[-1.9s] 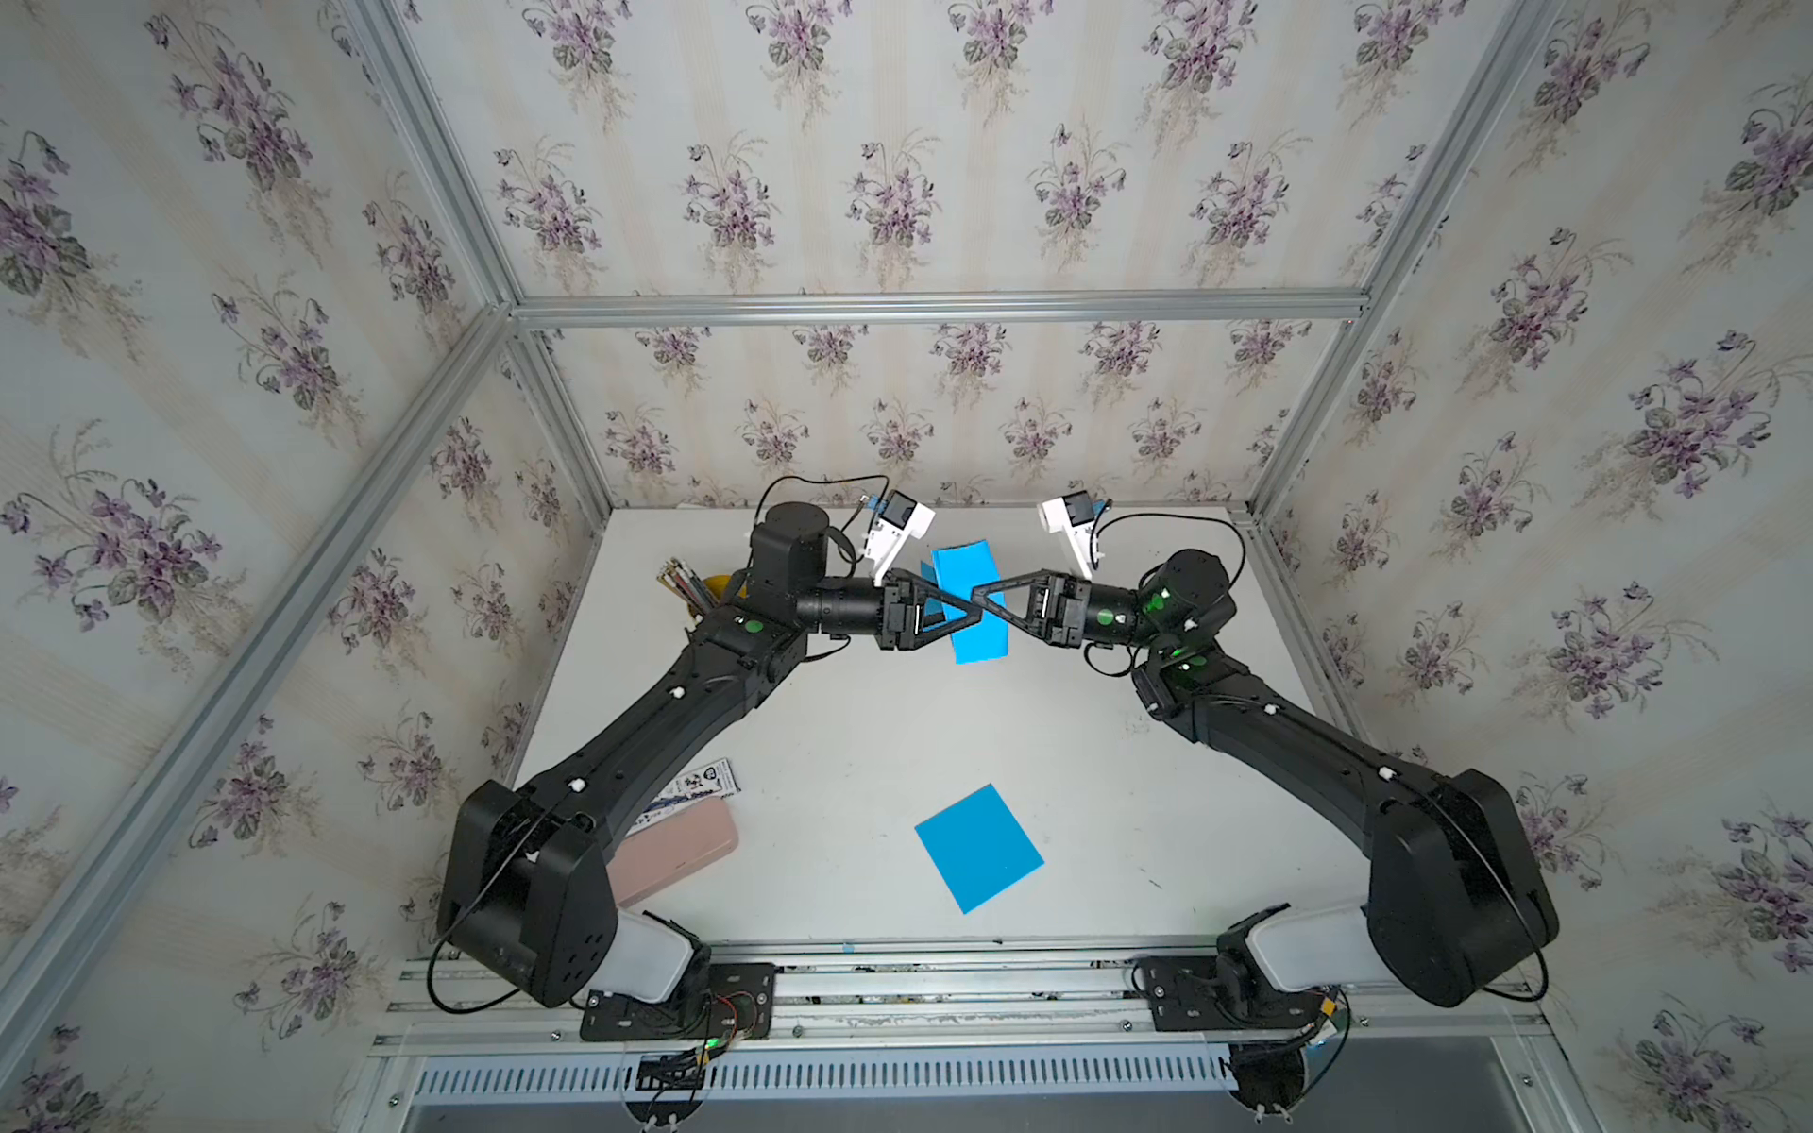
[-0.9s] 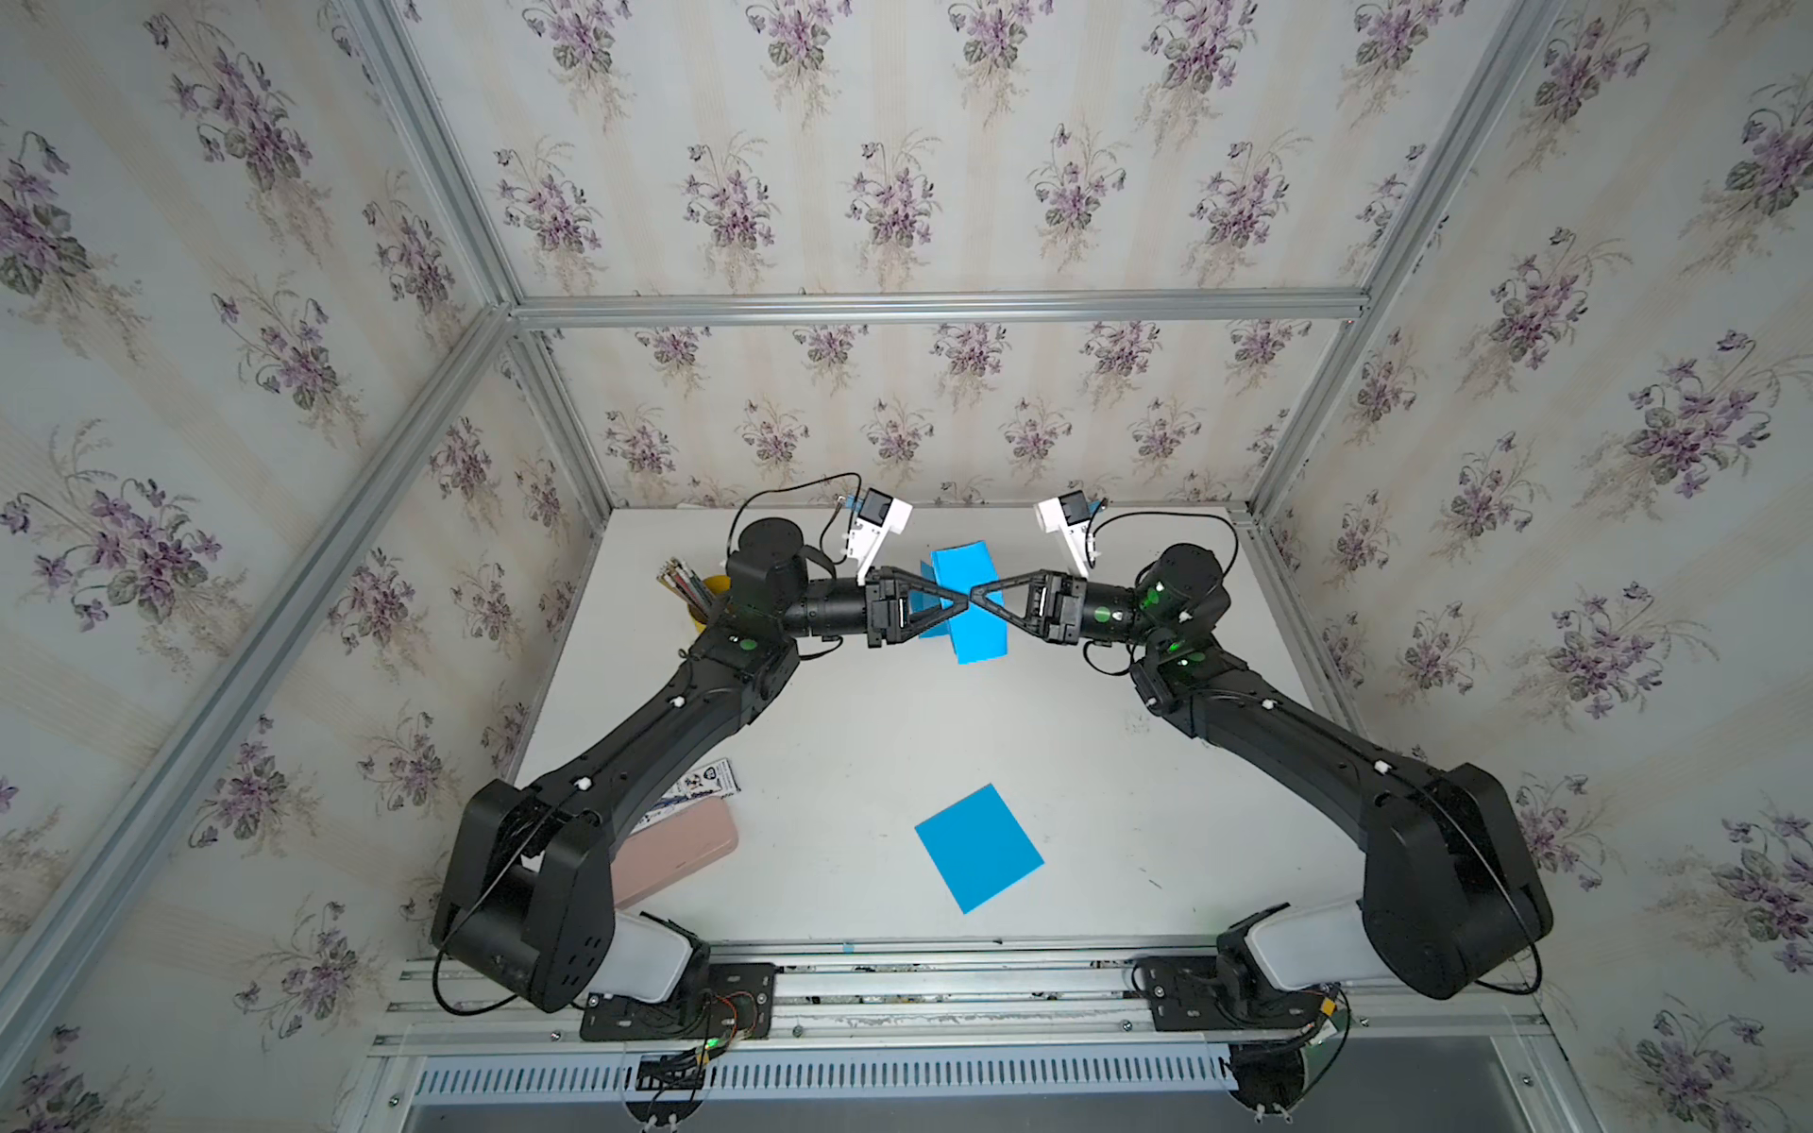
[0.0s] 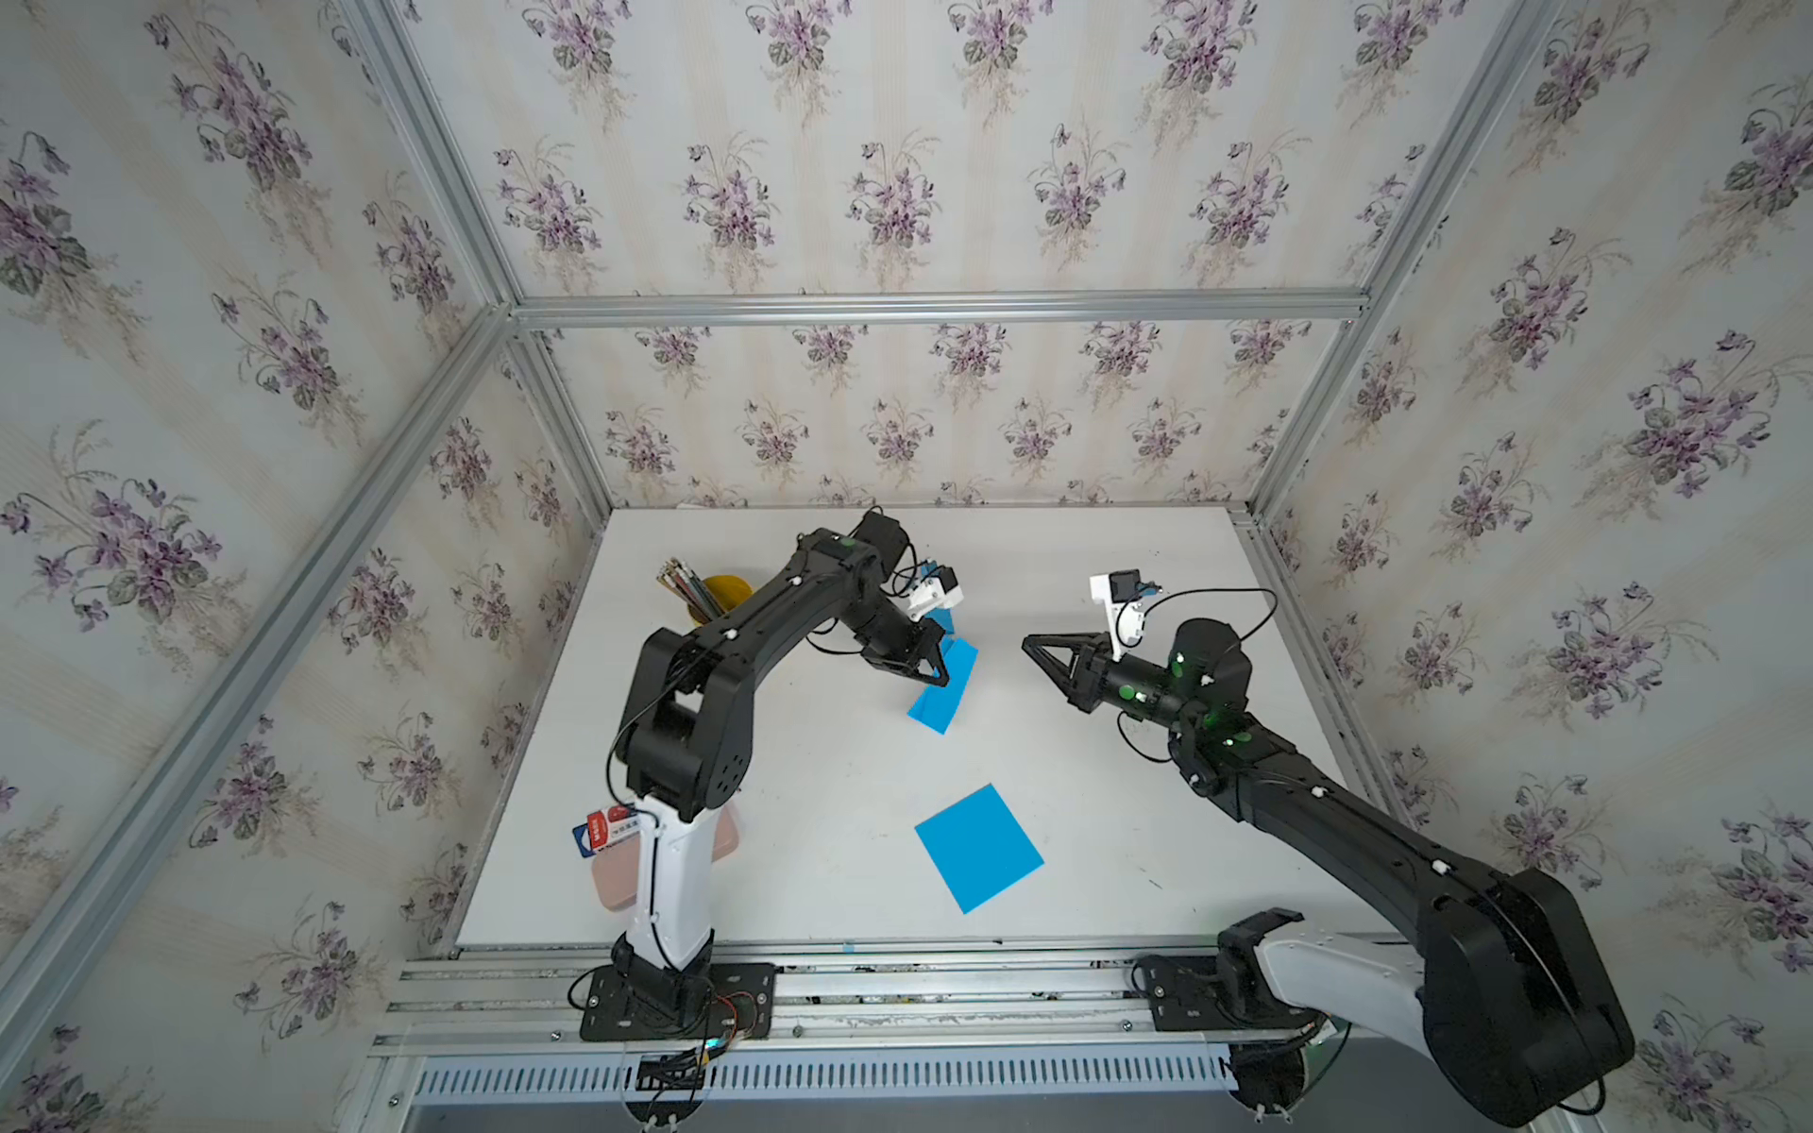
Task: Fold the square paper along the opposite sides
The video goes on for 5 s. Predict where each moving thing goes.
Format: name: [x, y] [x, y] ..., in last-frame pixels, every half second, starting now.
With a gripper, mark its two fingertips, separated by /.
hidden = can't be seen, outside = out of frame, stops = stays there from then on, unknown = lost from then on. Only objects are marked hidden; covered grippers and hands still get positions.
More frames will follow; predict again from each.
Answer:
folded blue paper: [943, 683] [967, 711] stops
robot's left gripper: [945, 681]/[945, 681] [975, 696]/[975, 696] [969, 703]/[969, 703] stops
robot's right gripper: [1023, 643]/[1027, 641] [1022, 716]/[1023, 715] [994, 710]/[996, 709] [974, 716]/[975, 715] [978, 720]/[979, 719] [985, 717]/[986, 716] [960, 720]/[962, 719] [945, 727]/[946, 726] [935, 737]/[936, 736] [922, 752]/[923, 750] [999, 702]/[1000, 701]

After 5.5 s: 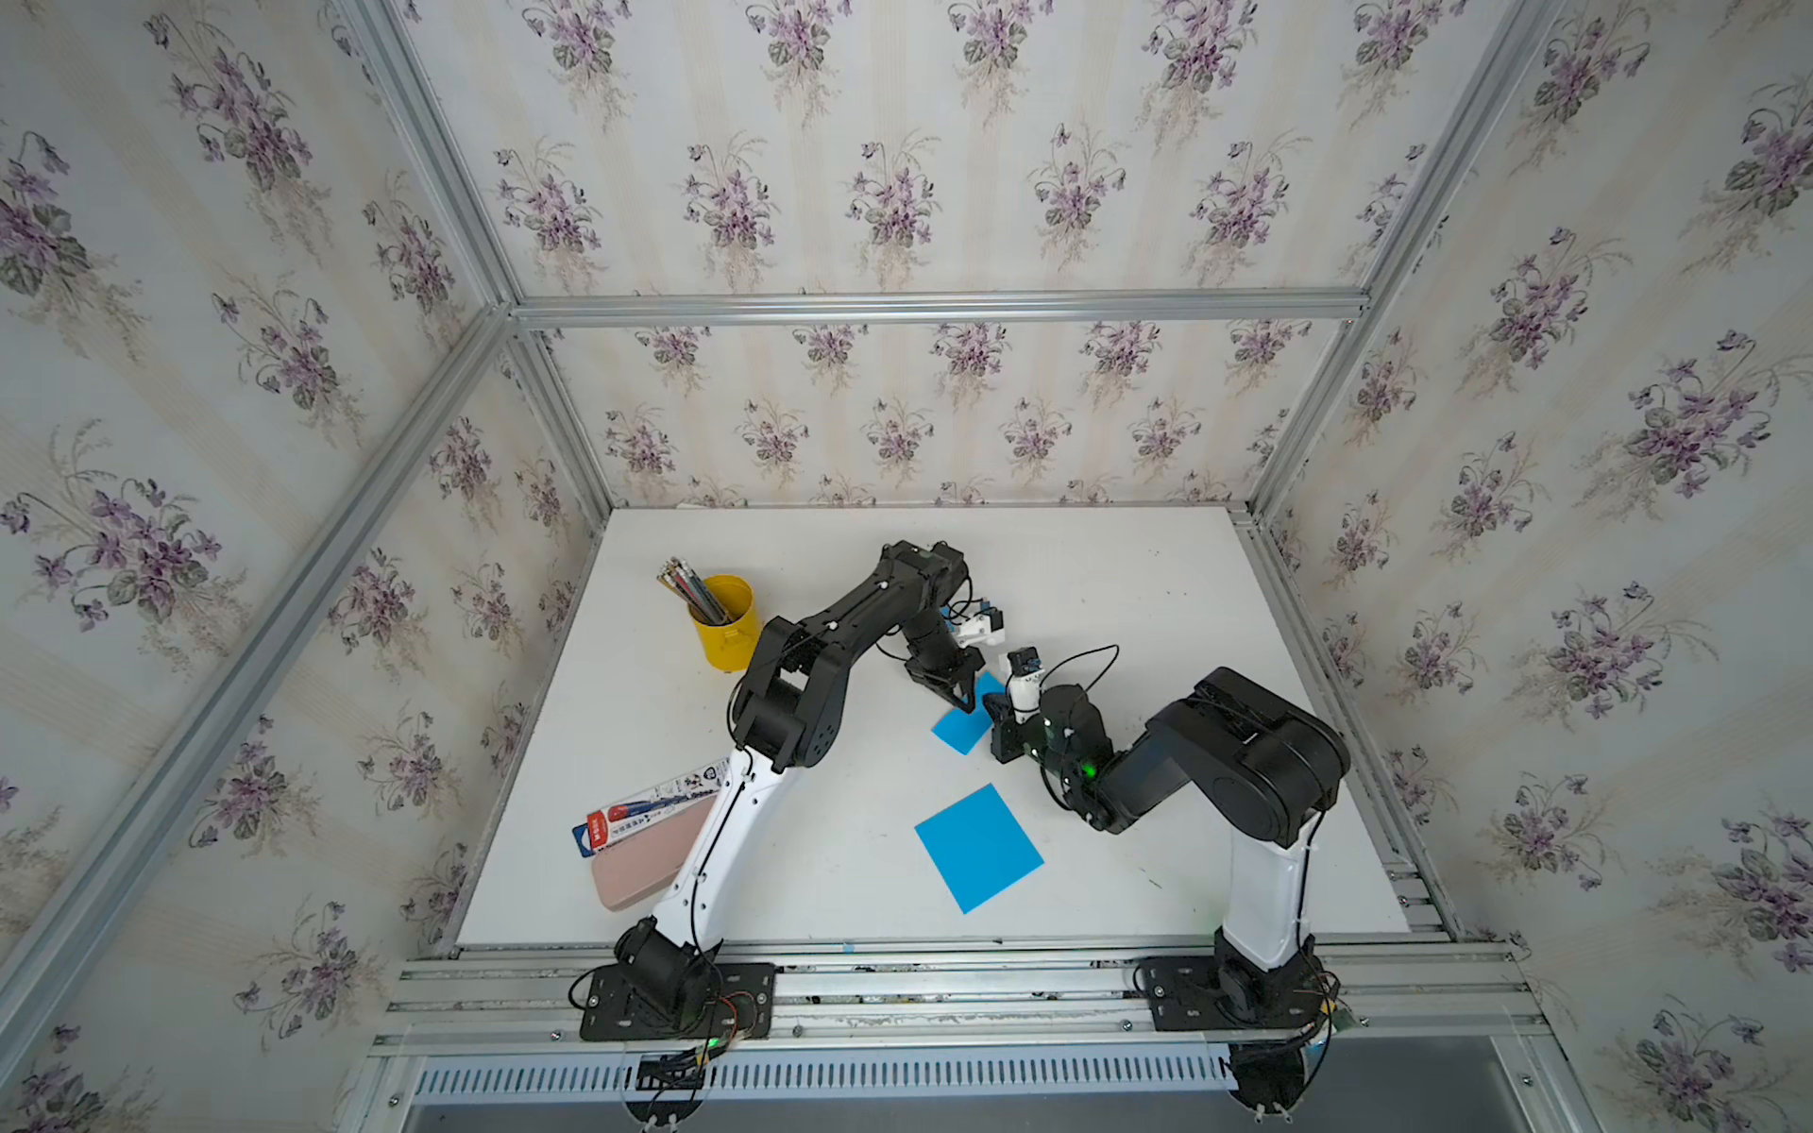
robot's right gripper: [985, 698]/[987, 698] [1008, 690]/[1009, 690] [1012, 684]/[1013, 684] [978, 713]/[979, 712] [971, 721]/[973, 720] [973, 727]/[974, 727] [975, 728]/[976, 727] [950, 731]/[951, 730] [949, 740]/[950, 738] [945, 761]/[946, 760] [1012, 707]/[1013, 706]

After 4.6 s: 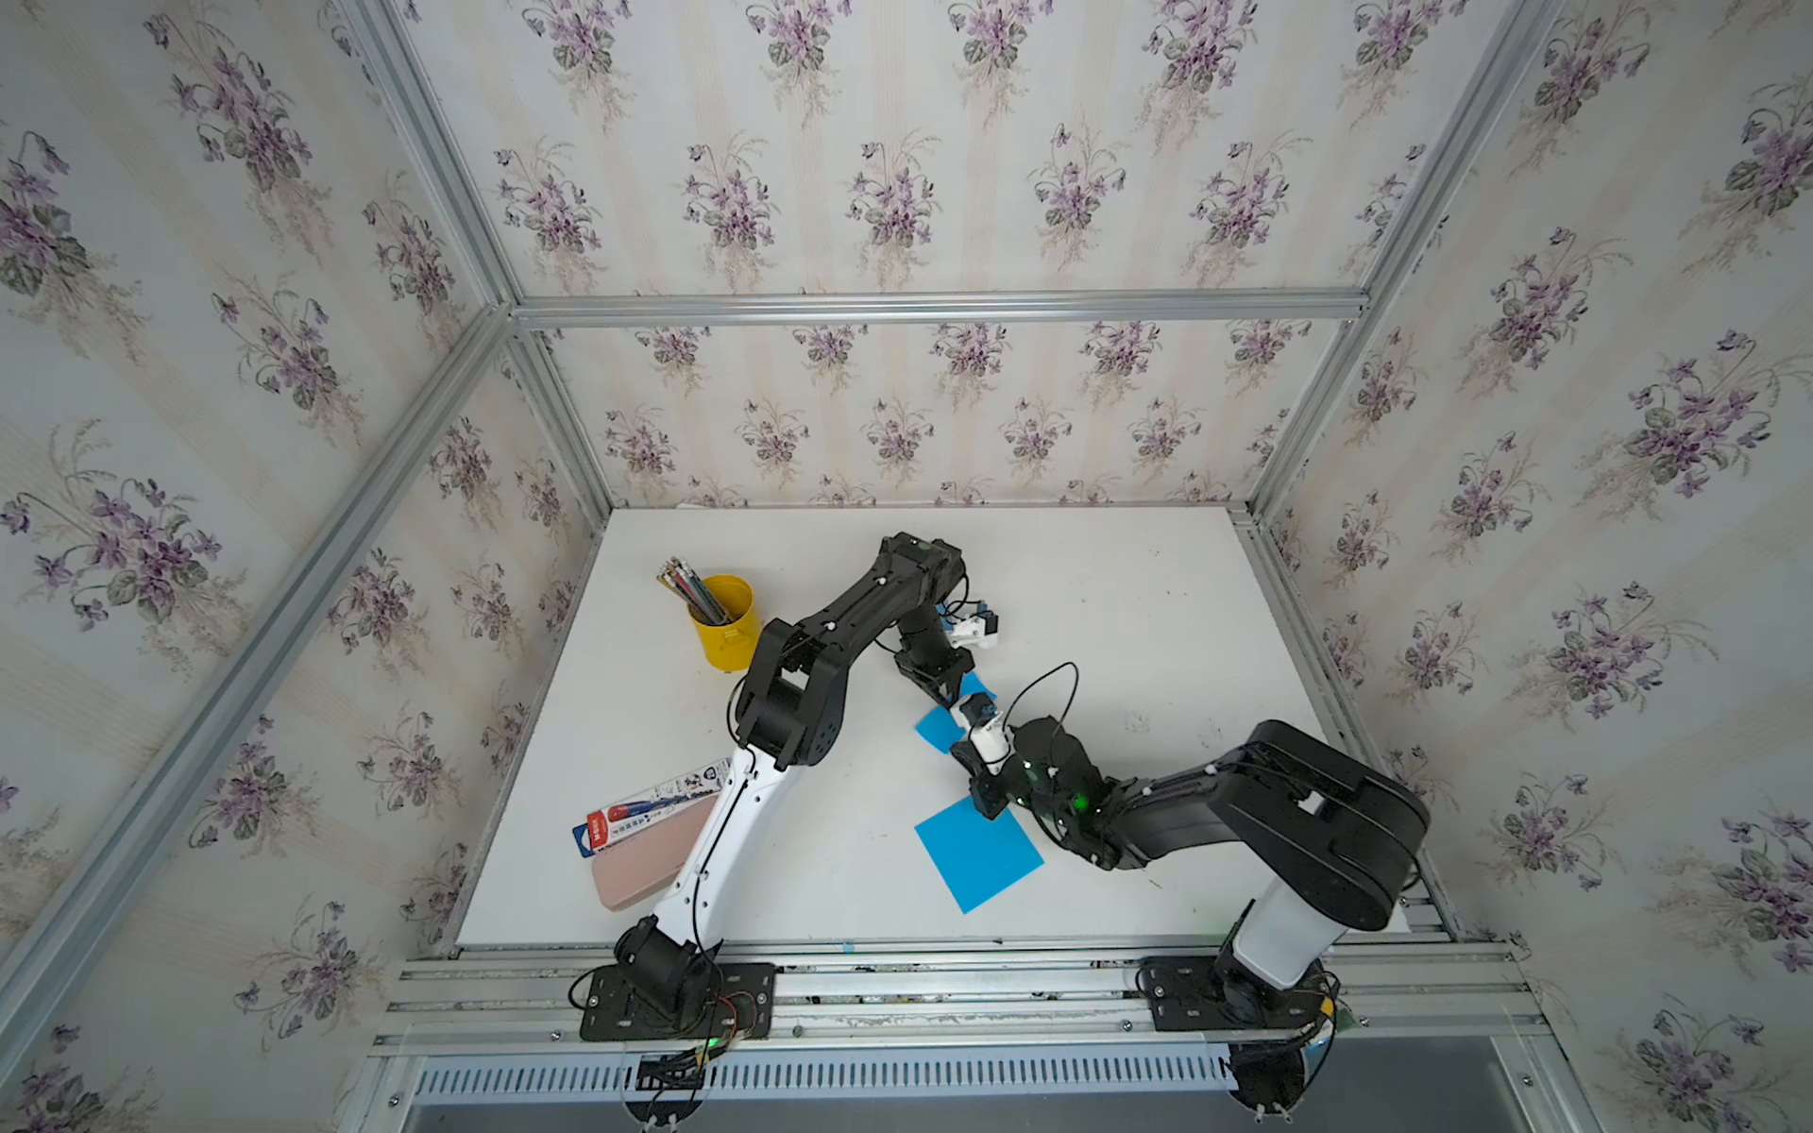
robot's right gripper: [954, 750]/[955, 748] [1008, 705]/[1010, 704] [986, 690]/[988, 690] [1011, 688]/[1013, 688] [1004, 683]/[1005, 682] [995, 683]/[997, 683] [994, 686]/[995, 685] [970, 707]/[971, 706] [964, 715]/[965, 714] [958, 719]/[959, 718] [962, 734]/[963, 733]

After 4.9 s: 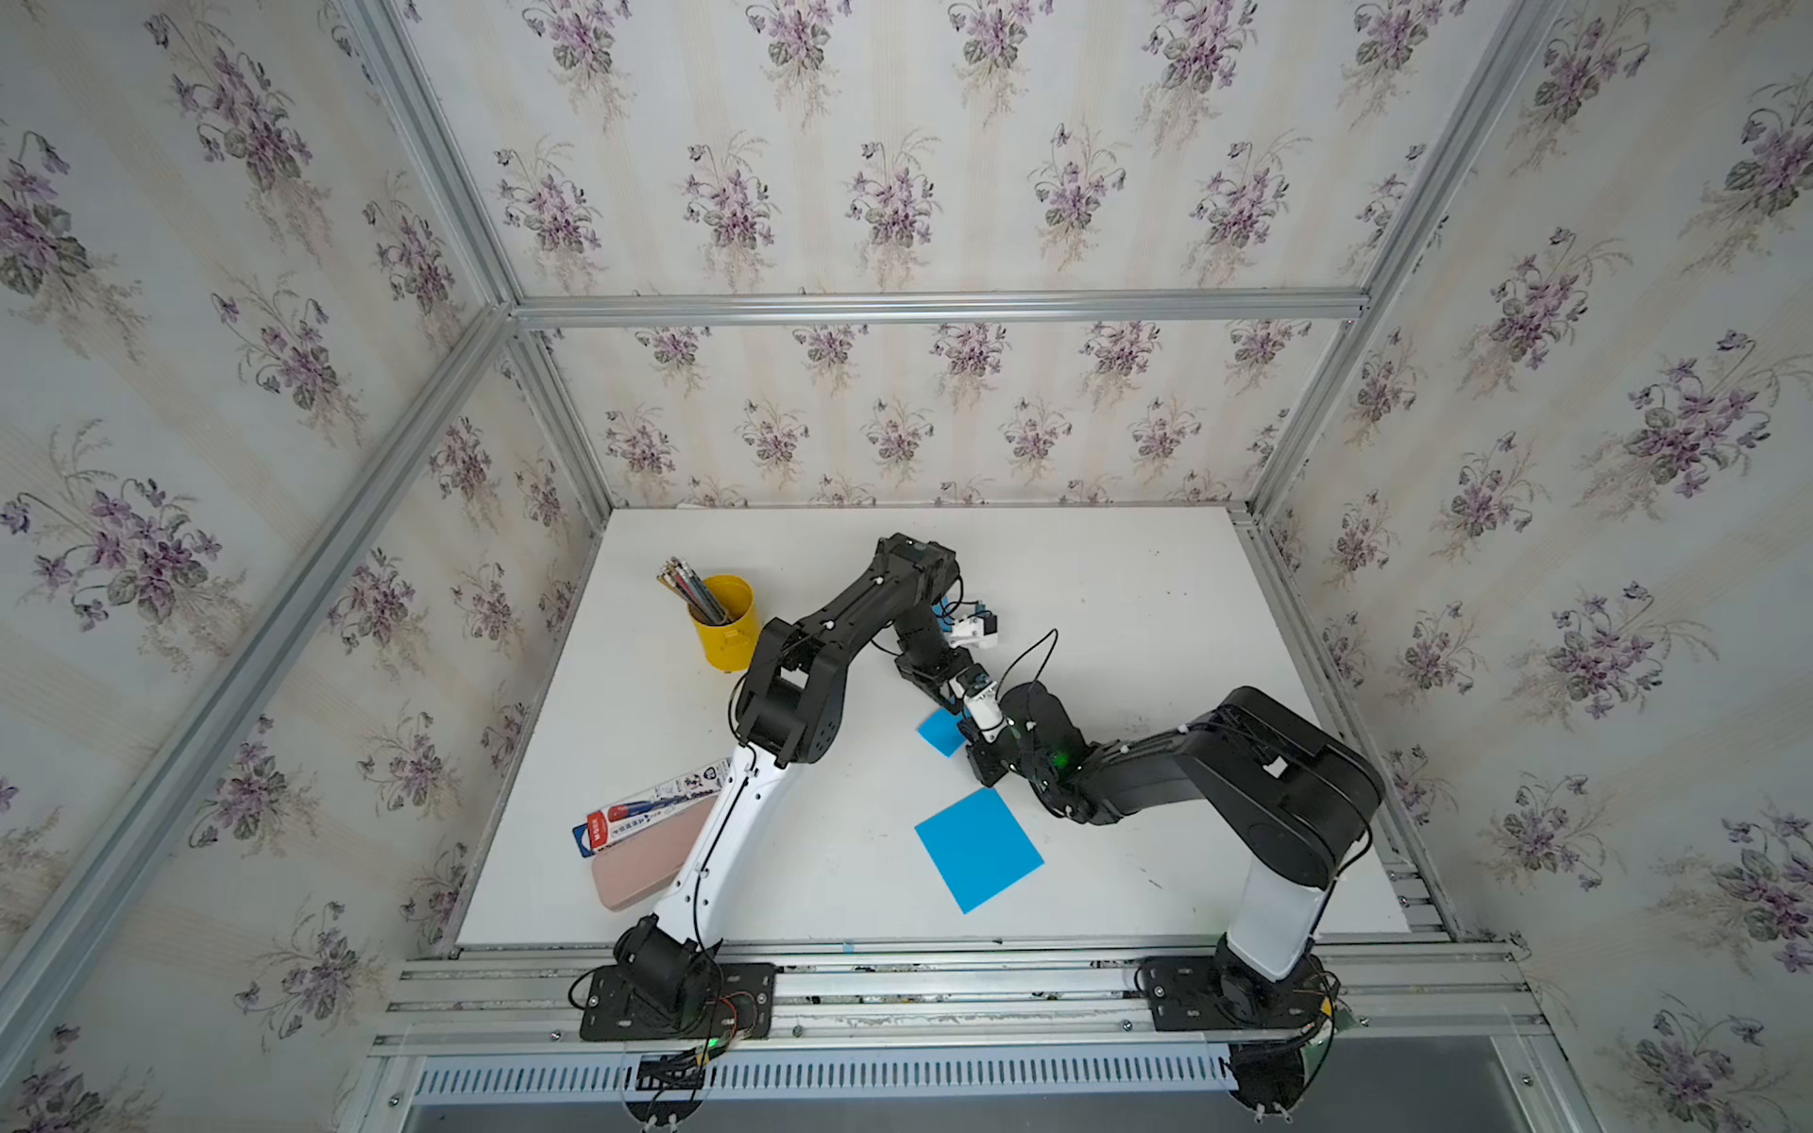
robot's right gripper: [961, 732]/[962, 731] [967, 744]/[968, 743] [975, 755]/[976, 754] [941, 744]/[943, 743] [950, 771]/[951, 770] [980, 688]/[981, 687] [988, 689]/[989, 689] [1011, 691]/[1013, 690] [937, 719]/[939, 718] [941, 740]/[942, 739] [957, 735]/[958, 733]

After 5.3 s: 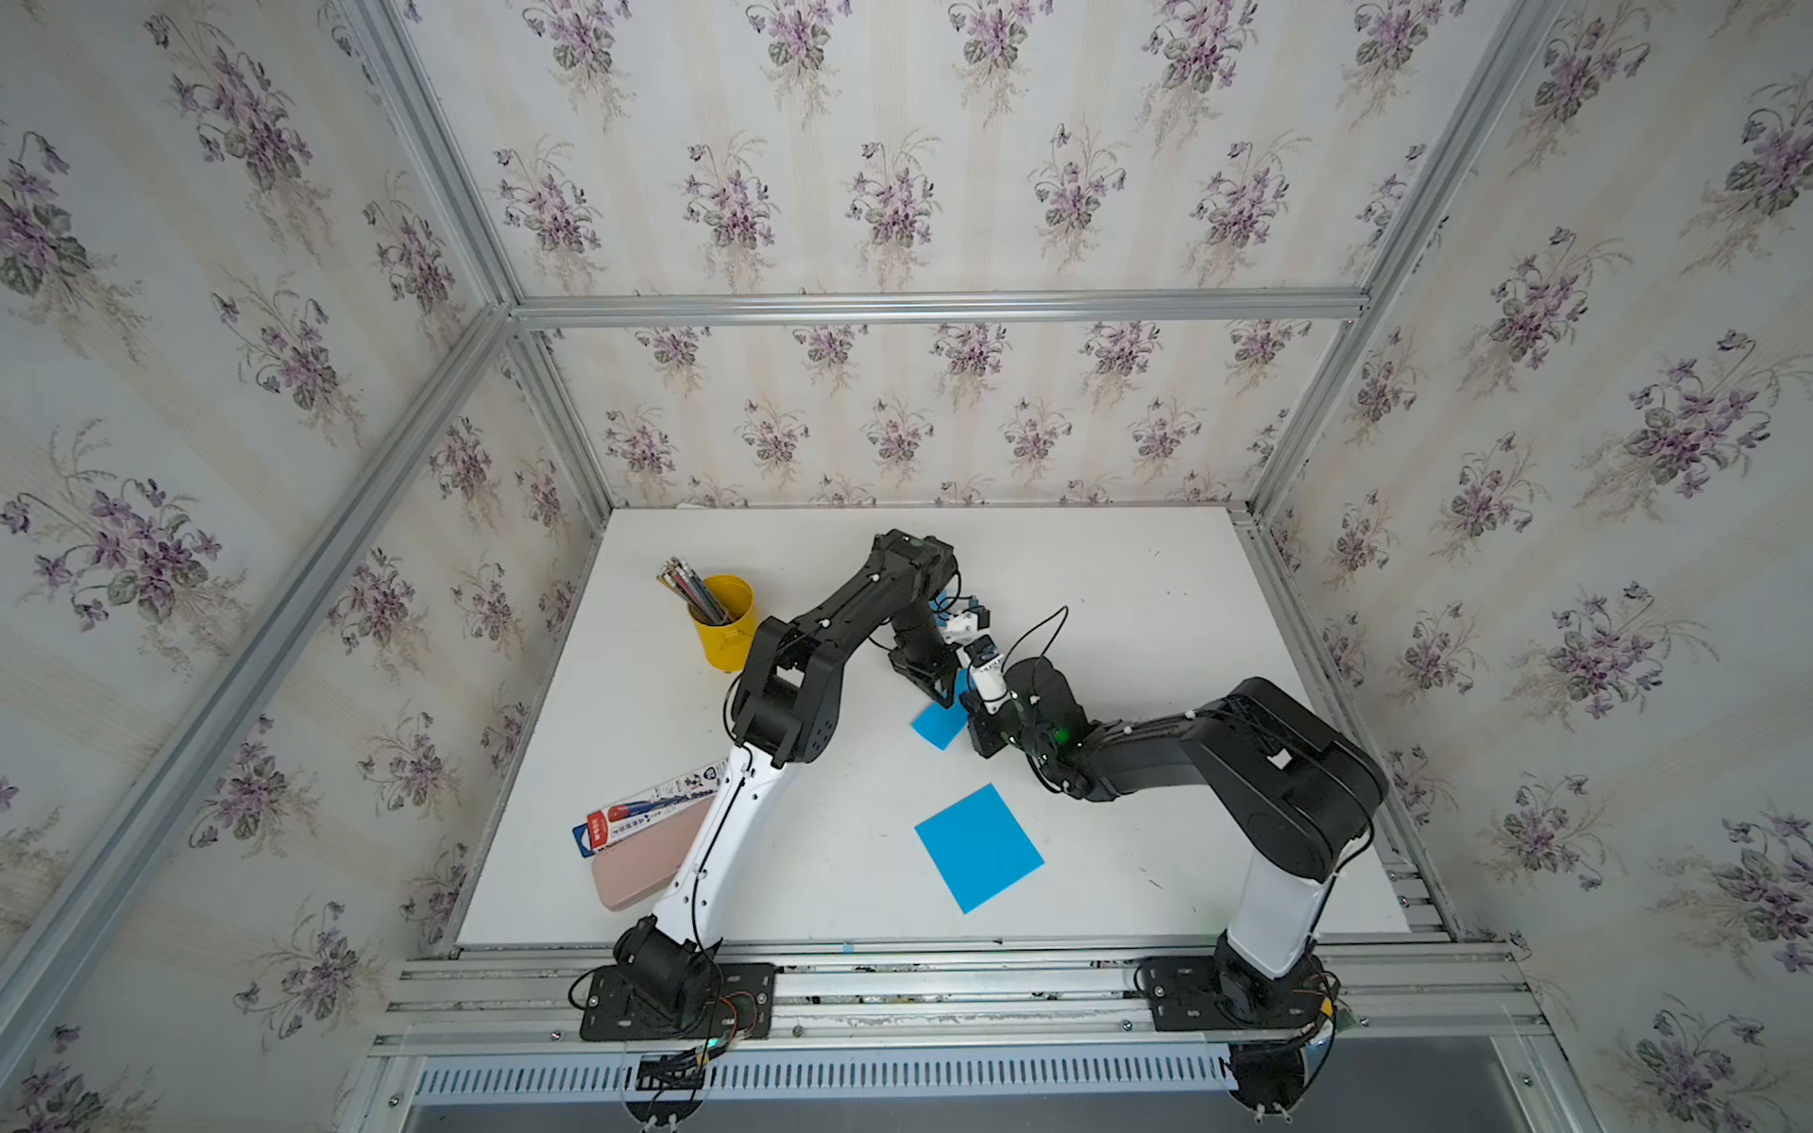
robot's right gripper: [960, 699]/[962, 698] [949, 700]/[951, 699] [962, 710]/[963, 709] [974, 718]/[976, 717] [952, 713]/[953, 712] [976, 735]/[978, 733] [940, 726]/[941, 725] [941, 748]/[943, 747] [945, 758]/[946, 756] [988, 685]/[989, 684] [975, 689]/[977, 688]

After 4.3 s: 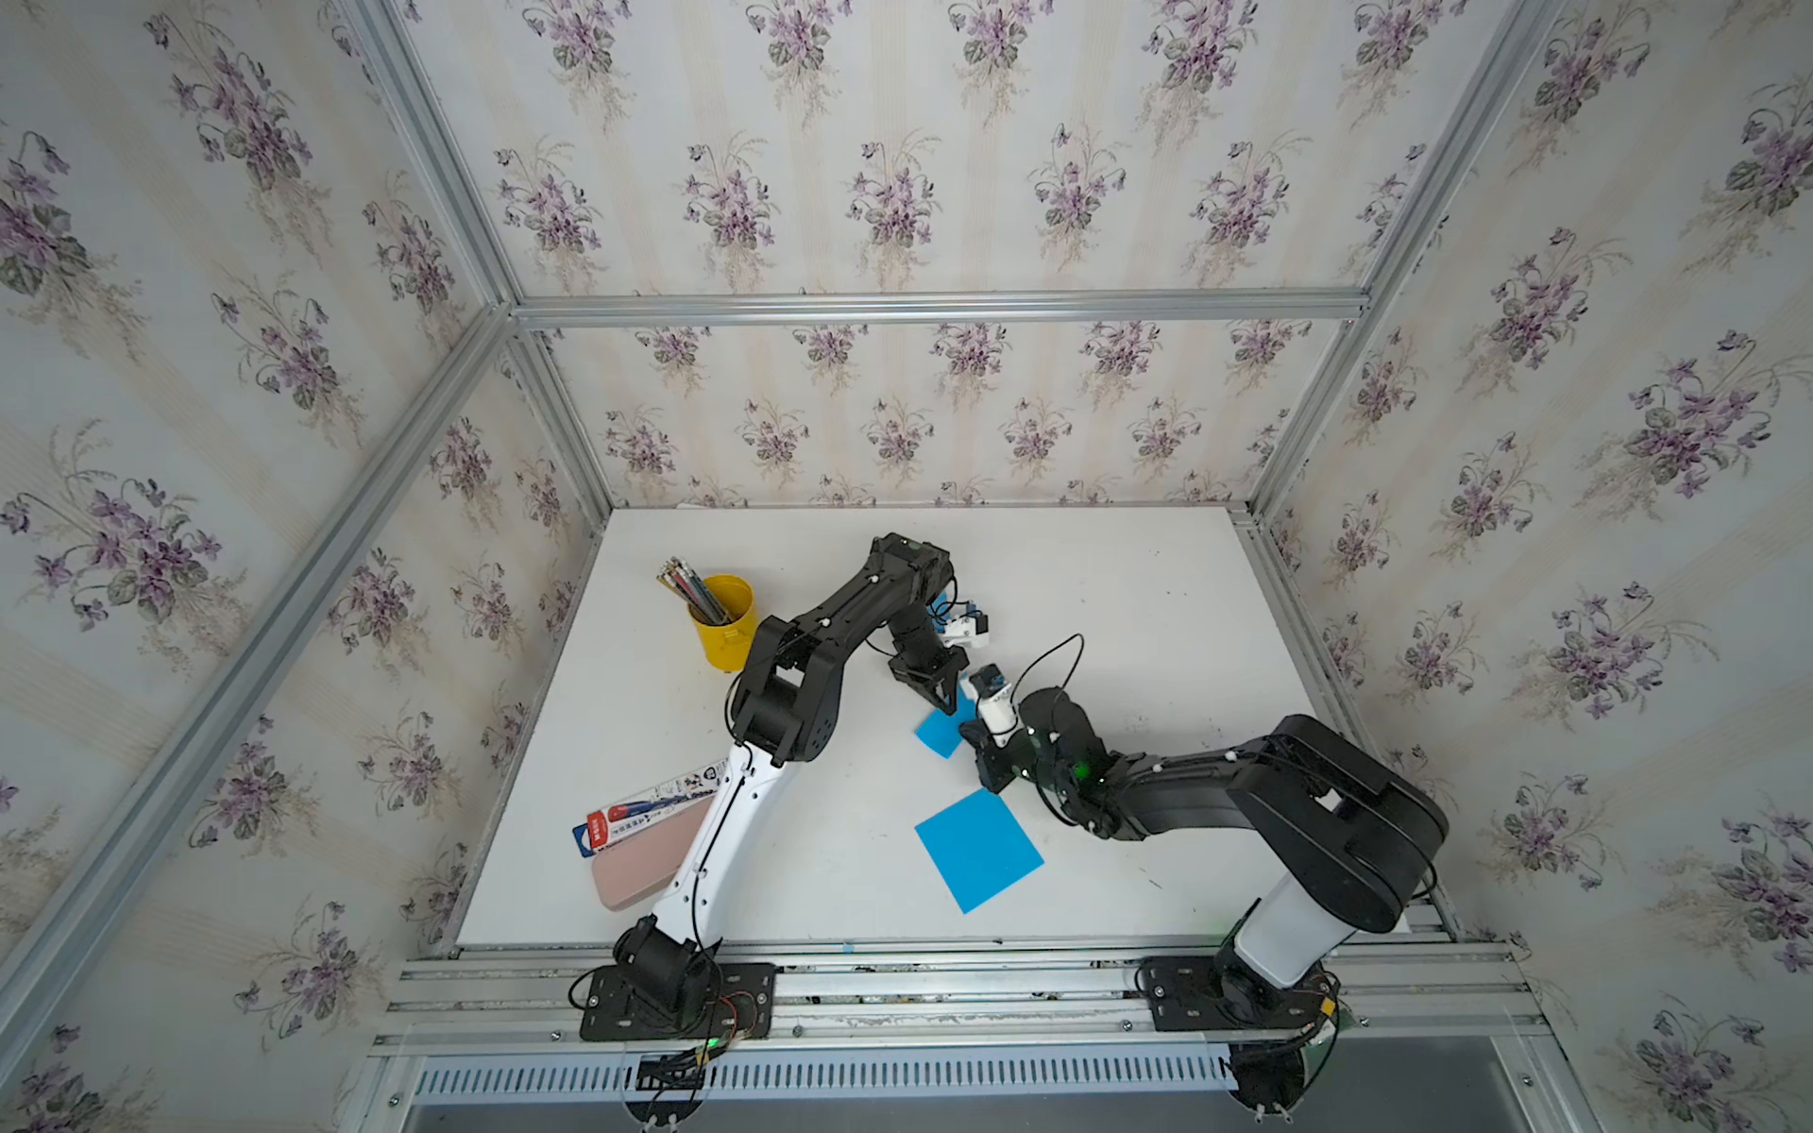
folded blue paper: [952, 714] [954, 712] [956, 709] [967, 699] [992, 676] [1011, 648] [1028, 618] [1030, 611] [1023, 605] [1009, 591] [997, 599]
robot's left gripper: [950, 711]/[950, 711] [953, 711]/[953, 711] [952, 709]/[952, 709] [963, 699]/[963, 699] [987, 675]/[987, 675] [1012, 630]/[1012, 630] [1025, 611]/[1025, 611] [1021, 607]/[1021, 607] [1013, 605]/[1018, 604] [931, 596]/[956, 593] [916, 604]/[943, 602]
robot's right gripper: [961, 731]/[962, 729] [978, 688]/[980, 687] [1000, 690]/[1002, 690] [1023, 665]/[1024, 664] [1031, 664]/[1032, 664] [1055, 641]/[1066, 643] [1040, 615]/[1046, 623] [1039, 611]/[1040, 612] [1037, 608]/[1037, 609] [1018, 583]/[1019, 583] [1004, 594]/[1006, 595]

